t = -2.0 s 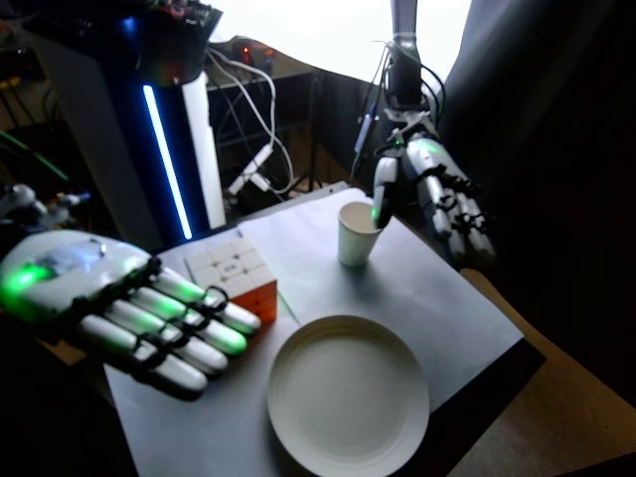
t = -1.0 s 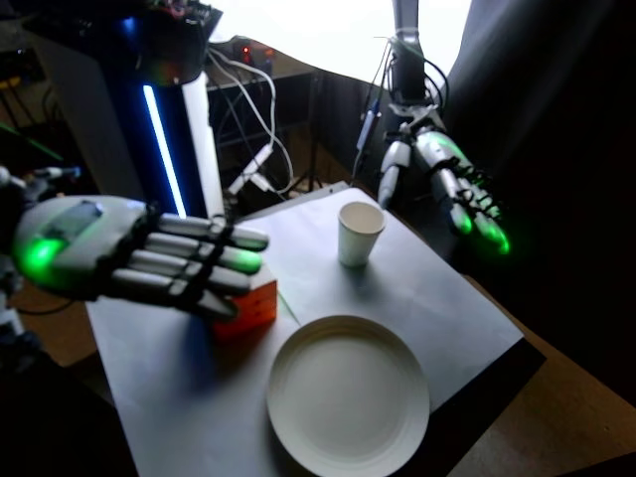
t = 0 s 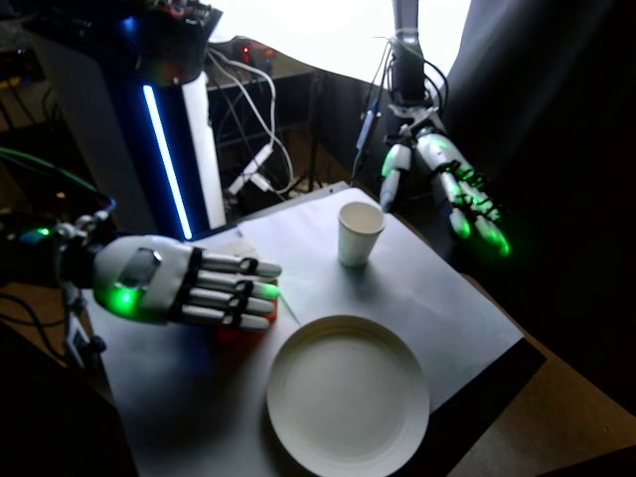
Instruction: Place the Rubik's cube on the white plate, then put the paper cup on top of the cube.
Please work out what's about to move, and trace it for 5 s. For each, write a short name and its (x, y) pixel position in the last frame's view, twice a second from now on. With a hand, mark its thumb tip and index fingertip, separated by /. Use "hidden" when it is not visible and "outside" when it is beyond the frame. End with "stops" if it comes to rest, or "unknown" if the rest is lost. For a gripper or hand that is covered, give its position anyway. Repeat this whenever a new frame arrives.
Rubik's cube: (233, 288) (233, 288) (232, 289) (272, 308) (327, 353) (355, 392) (370, 395) stops
left robot hand: (212, 257) (215, 254) (213, 253) (251, 263) (306, 300) (329, 329) (331, 322) (270, 282) (209, 241) (182, 244) (183, 246)
right robot hand: (385, 211)/(465, 236) (387, 214)/(461, 238) (387, 216)/(461, 241) (388, 216)/(464, 241) (388, 218)/(462, 242) (387, 218)/(463, 243) (386, 216)/(462, 237) (378, 205)/(458, 227) (370, 195)/(453, 217) (338, 188)/(404, 211) (335, 202)/(388, 233)

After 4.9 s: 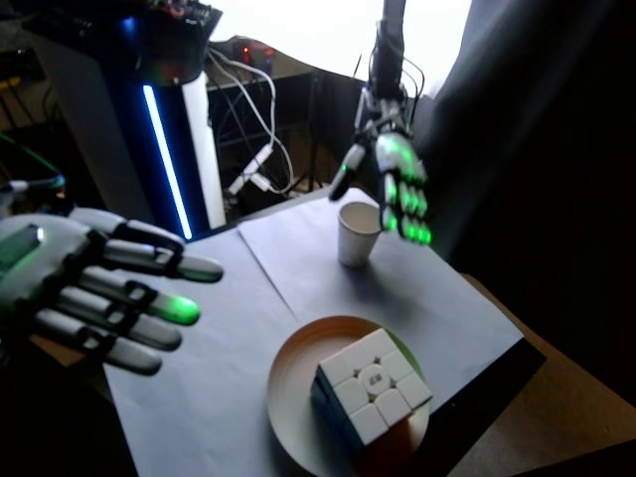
white paper cup: (360, 234) (361, 233) (365, 222) (370, 212) (404, 239) (413, 289) (398, 333) (389, 348) (387, 351) (386, 355) (378, 378)
left robot hand: (183, 245) (185, 248) (185, 254) (186, 260) (189, 258) (191, 260) (192, 263) stops
right robot hand: (333, 199)/(390, 230) (342, 214)/(380, 247) (346, 200)/(381, 228) (350, 186)/(383, 209) (377, 212)/(422, 241) (380, 258)/(433, 300) (363, 301)/(415, 357) (355, 315)/(416, 382) (354, 316)/(432, 396) (354, 318)/(449, 409) (359, 309)/(464, 393)

